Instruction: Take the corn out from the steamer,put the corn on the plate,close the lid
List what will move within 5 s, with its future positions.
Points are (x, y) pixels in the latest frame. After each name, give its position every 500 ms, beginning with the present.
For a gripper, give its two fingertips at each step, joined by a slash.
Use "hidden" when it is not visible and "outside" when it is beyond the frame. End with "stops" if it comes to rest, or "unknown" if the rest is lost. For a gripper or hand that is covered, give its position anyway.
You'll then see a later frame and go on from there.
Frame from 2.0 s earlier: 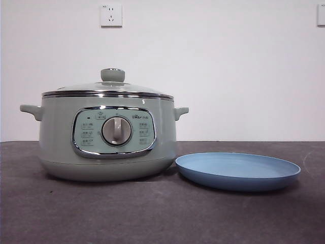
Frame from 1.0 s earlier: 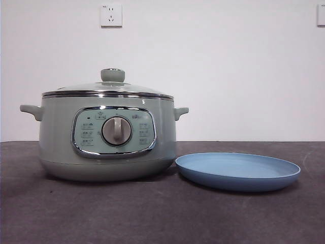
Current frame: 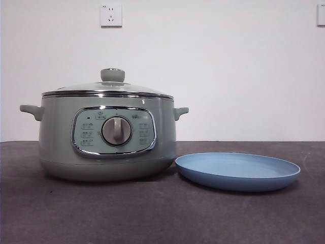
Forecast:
glass lid with knob: (108, 86) (108, 86) (108, 86) (108, 86) (108, 86) (108, 86) (108, 86) (108, 86) (111, 83) (114, 59) (95, 7)
left gripper: outside outside outside (70, 20)/(97, 16) (100, 68)/(132, 58) (103, 83)/(135, 77) (103, 83)/(131, 82) (105, 83)/(128, 81) (106, 76)/(129, 76) (107, 46)/(131, 45) outside

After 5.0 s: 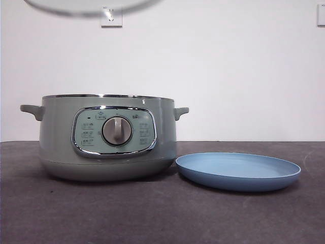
yellow corn cob: hidden hidden hidden hidden hidden hidden hidden (201, 30) (243, 111) (241, 164) (239, 163)
right gripper: outside (227, 0)/(265, 5) (156, 1)/(194, 27) (101, 46)/(143, 66) (82, 107)/(124, 114) (77, 128)/(119, 132) (111, 80)/(143, 79) (182, 34)/(205, 27) (221, 115)/(245, 107) (218, 160)/(245, 160) (221, 117)/(262, 126)

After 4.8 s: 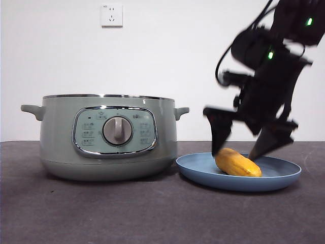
glass lid with knob: hidden hidden (78, 21) (106, 63) (107, 82) (107, 84) stops
left gripper: outside outside outside (102, 53)/(125, 51) (104, 74)/(126, 73) (104, 78)/(126, 77) (104, 81)/(127, 80) (101, 65)/(126, 60) (96, 29)/(122, 14) outside outside
right gripper: (214, 156)/(249, 160) (234, 51)/(282, 68) outside outside outside outside outside outside outside outside outside

